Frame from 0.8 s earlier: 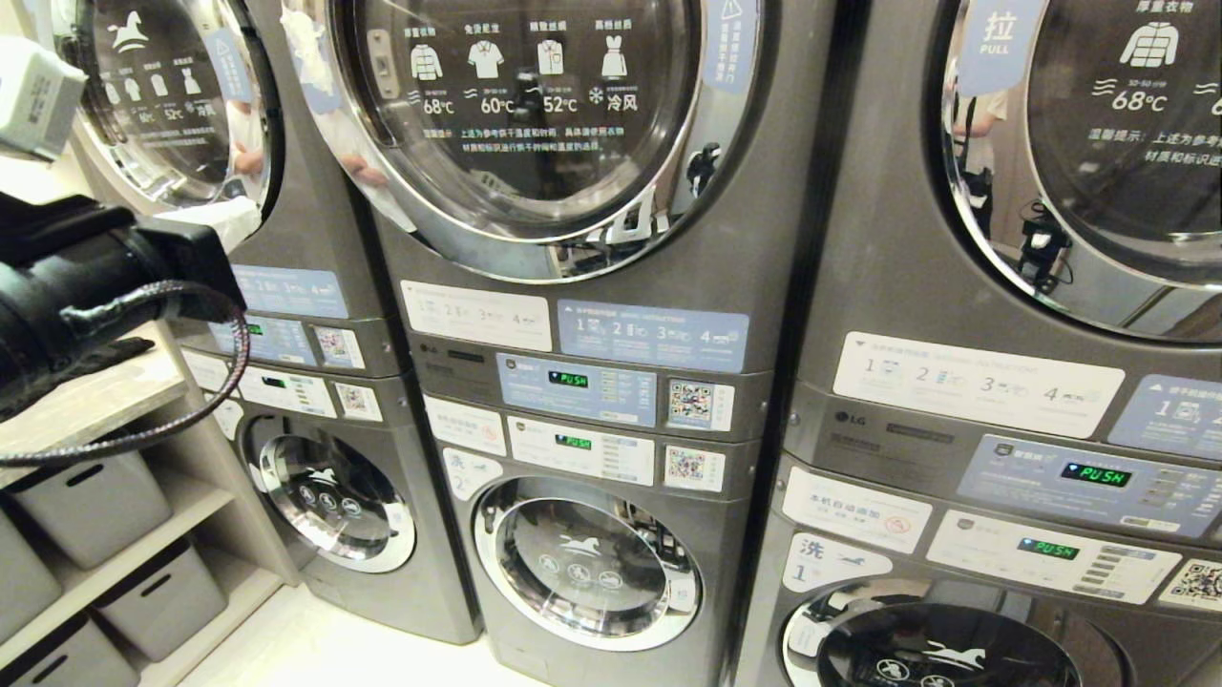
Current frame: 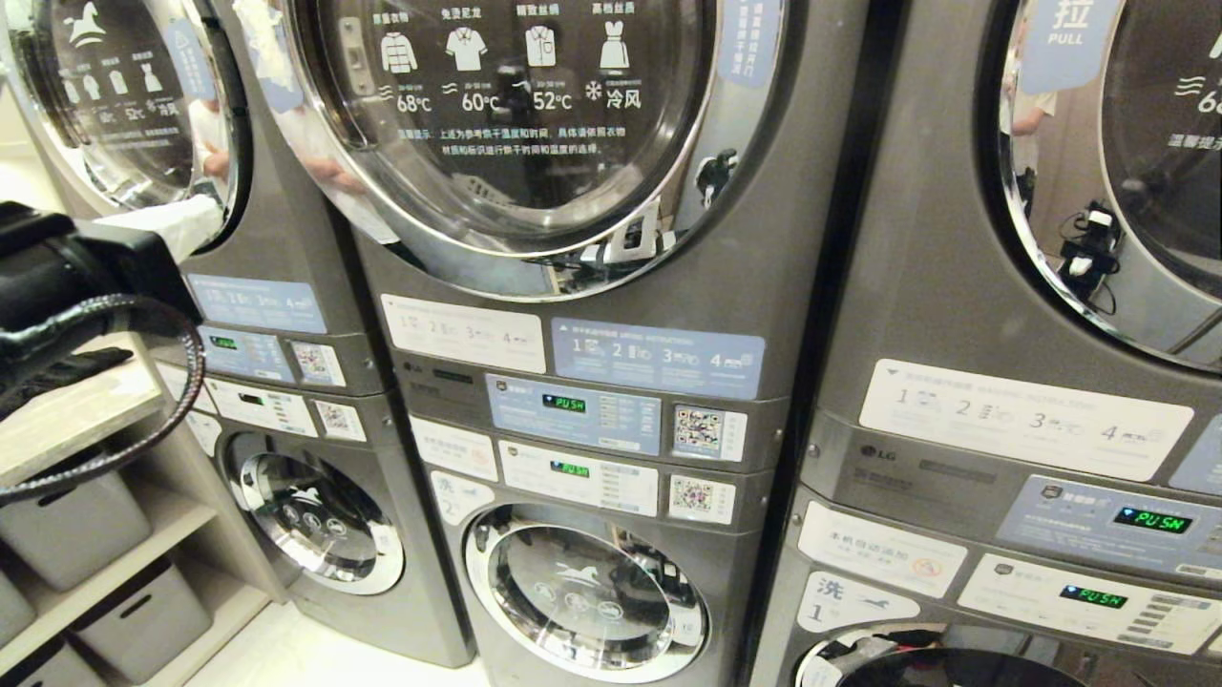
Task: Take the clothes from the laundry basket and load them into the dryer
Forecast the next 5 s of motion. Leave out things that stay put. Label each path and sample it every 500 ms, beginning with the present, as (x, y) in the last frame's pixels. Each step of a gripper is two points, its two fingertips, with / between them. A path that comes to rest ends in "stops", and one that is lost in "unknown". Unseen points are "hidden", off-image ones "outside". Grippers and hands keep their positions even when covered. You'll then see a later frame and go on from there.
round chrome-rimmed dryer door: (512, 57) (497, 50) (482, 44) (471, 38) (474, 38) (478, 38) (485, 39) (501, 40) (517, 41) (527, 43) (532, 44)
left gripper: (221, 219)/(216, 200) outside outside outside outside outside (132, 57)/(125, 40) (171, 65)/(164, 49) (210, 73)/(202, 58) (232, 77)/(224, 63) (243, 79)/(235, 66)

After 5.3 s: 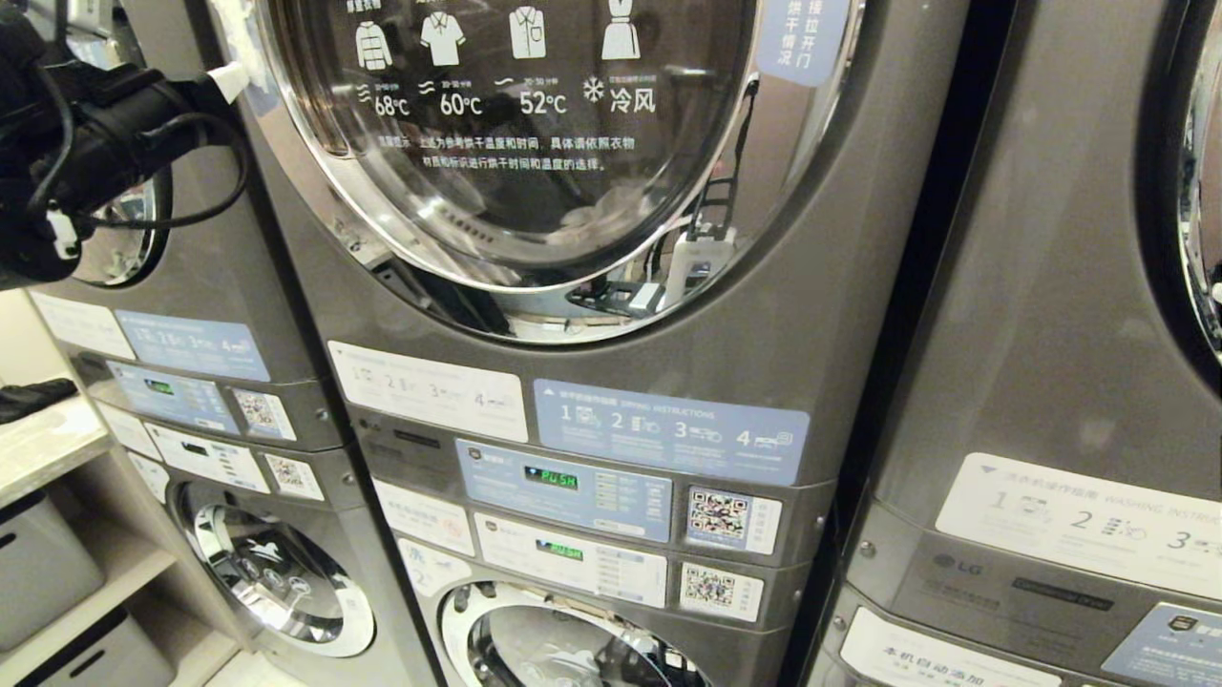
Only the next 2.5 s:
left gripper: (248, 80)/(241, 67) outside (82, 286)/(74, 267) outside outside outside

